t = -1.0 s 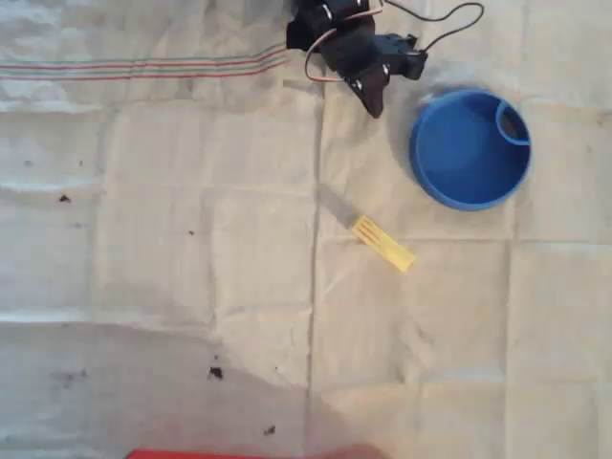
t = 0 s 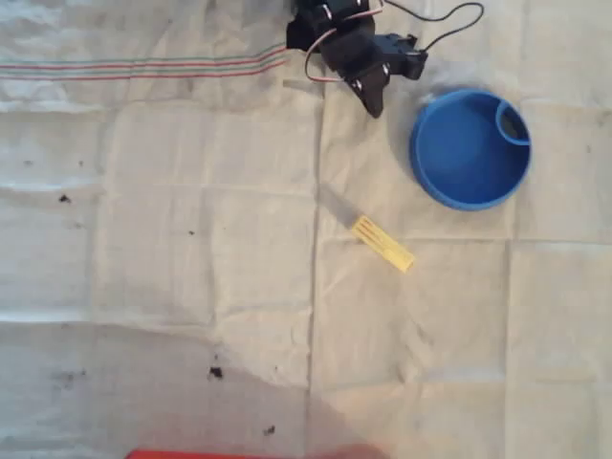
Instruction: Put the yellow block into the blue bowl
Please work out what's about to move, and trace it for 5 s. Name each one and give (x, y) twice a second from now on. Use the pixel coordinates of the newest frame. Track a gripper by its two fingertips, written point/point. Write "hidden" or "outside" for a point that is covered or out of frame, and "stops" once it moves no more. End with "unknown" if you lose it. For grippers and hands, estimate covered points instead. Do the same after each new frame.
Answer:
gripper: (372, 116)/(372, 116) (373, 116)/(373, 117) (384, 121)/(384, 121) (418, 177)/(418, 177) (422, 221)/(422, 221) (403, 239)/(403, 239) (393, 237)/(391, 240) (383, 241)/(373, 253) (398, 235)/(380, 257) (401, 229)/(384, 252) (396, 230)/(378, 252)

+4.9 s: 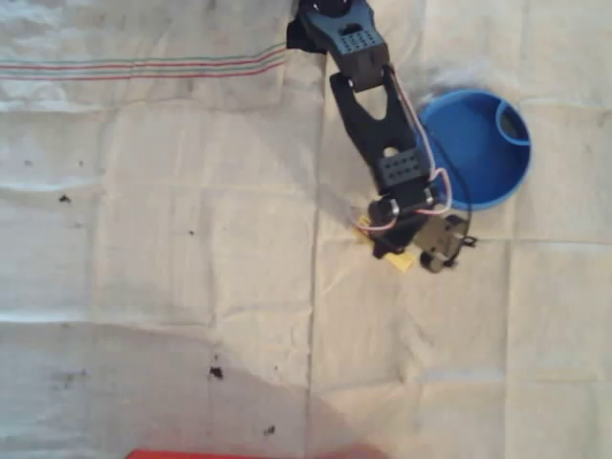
yellow block: (383, 244) (383, 244) (387, 240) (407, 219) (440, 198) (467, 176) (476, 166) stops
gripper: (399, 228)/(382, 251) (394, 235)/(376, 257) (388, 230)/(382, 238) (393, 222)/(389, 229) (436, 191)/(433, 200) (479, 159)/(479, 168) (471, 158)/(471, 167) (472, 155)/(474, 181) (498, 148)/(498, 148) (481, 100)/(481, 100) (431, 98)/(431, 98)

